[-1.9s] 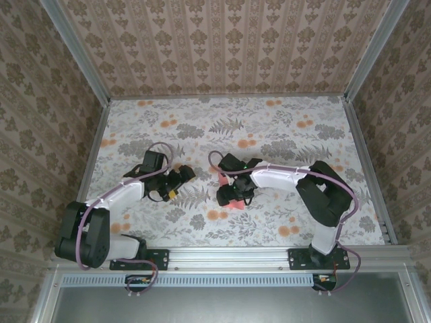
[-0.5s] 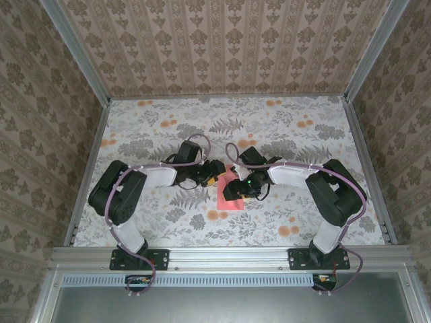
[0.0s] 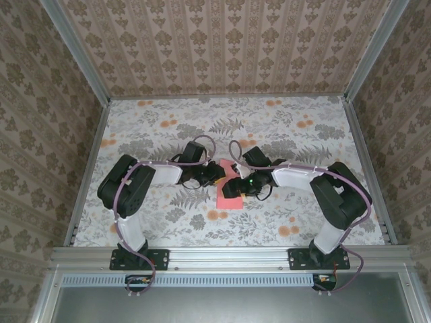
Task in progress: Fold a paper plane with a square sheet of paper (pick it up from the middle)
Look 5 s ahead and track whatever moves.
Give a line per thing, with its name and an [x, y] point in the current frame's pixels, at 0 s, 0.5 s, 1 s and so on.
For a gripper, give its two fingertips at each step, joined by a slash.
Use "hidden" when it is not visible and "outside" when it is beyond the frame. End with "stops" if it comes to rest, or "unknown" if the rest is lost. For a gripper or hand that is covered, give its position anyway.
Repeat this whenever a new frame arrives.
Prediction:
robot's left gripper: [224, 178]/[226, 176] [223, 178]/[225, 177] [224, 186]/[227, 183] [226, 193]/[229, 191] [230, 188]/[235, 184] [230, 189]/[236, 184] [230, 188]/[235, 185] [229, 188]/[234, 184] [229, 188]/[234, 184] [230, 185]/[235, 182] [233, 182]/[237, 179]
robot's right gripper: [224, 196]/[237, 195] [229, 178]/[236, 180] [231, 178]/[238, 180] [231, 178]/[238, 180] [231, 178]/[238, 180] [232, 172]/[241, 176] [239, 179]/[247, 182] [238, 187]/[244, 188] [238, 185]/[240, 185] stops

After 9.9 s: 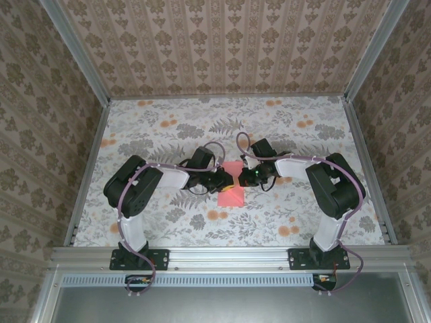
robot's right gripper: [239, 184]/[239, 184] [239, 184]/[239, 184] [236, 183]/[241, 183] [240, 182]/[243, 182] [233, 200]/[234, 200] [235, 201]/[235, 201] [234, 200]/[234, 200] [236, 202]/[236, 202] [237, 202]/[237, 202] [239, 202]/[239, 202] [248, 204]/[248, 204]

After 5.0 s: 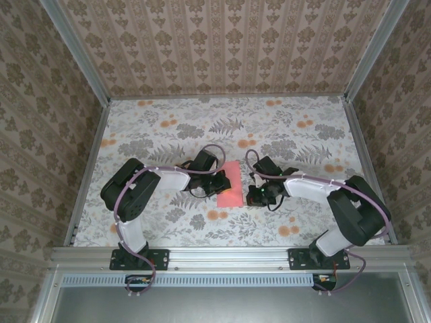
robot's left gripper: [229, 189]/[229, 189] [229, 188]/[229, 188] [227, 189]/[228, 188] [233, 191]/[233, 190] [234, 192]/[234, 192] [227, 191]/[227, 191] [207, 182]/[207, 182] [221, 183]/[222, 183] [220, 187]/[220, 187] stops
robot's right gripper: [248, 204]/[248, 204] [238, 198]/[238, 198] [238, 201]/[238, 201] [238, 201]/[238, 201] [238, 201]/[238, 201] [238, 201]/[238, 201] [238, 201]/[238, 201] [237, 200]/[238, 200] [231, 196]/[231, 196] [230, 198]/[230, 198] [237, 204]/[238, 204]

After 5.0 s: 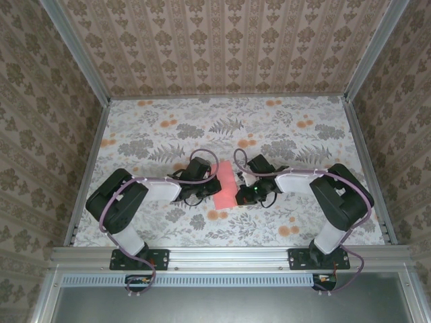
robot's left gripper: [218, 188]/[218, 188] [218, 188]/[218, 188] [218, 188]/[218, 188] [218, 188]/[218, 188] [214, 175]/[221, 172] [204, 186]/[215, 179] [208, 186]/[219, 178] [209, 186]/[219, 180] [212, 189]/[220, 183] [217, 185]/[222, 182] [218, 182]/[219, 182]
robot's right gripper: [237, 204]/[237, 204] [233, 197]/[233, 197] [229, 196]/[230, 196] [242, 203]/[242, 203] [234, 188]/[240, 189] [228, 183]/[236, 184] [230, 180]/[238, 182] [231, 183]/[234, 184] [234, 180]/[234, 180] [235, 181]/[235, 181] [234, 172]/[246, 176]

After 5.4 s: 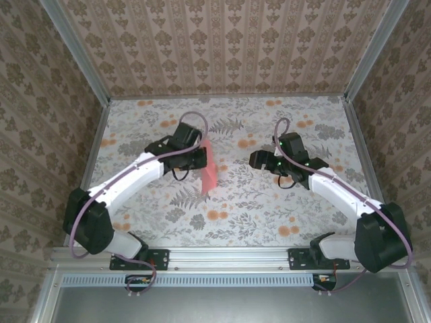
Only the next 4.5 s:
pink sheet of paper: [208, 167] [164, 163] [180, 173] [193, 180] [197, 180] [200, 180] stops
robot's left gripper: [203, 161]/[204, 161] [177, 160]/[178, 160] [195, 176]/[196, 176] [210, 186]/[213, 187] [212, 187]/[222, 189] [215, 189]/[219, 189] [216, 189]/[217, 189] [215, 188]/[215, 188] [171, 195]/[189, 187] [170, 198]/[188, 189]
robot's right gripper: [251, 160]/[269, 165] [260, 164]/[281, 170] [265, 166]/[287, 173] [266, 167]/[287, 175] [262, 169]/[282, 177] [242, 180]/[251, 185] [228, 184]/[228, 184] stops

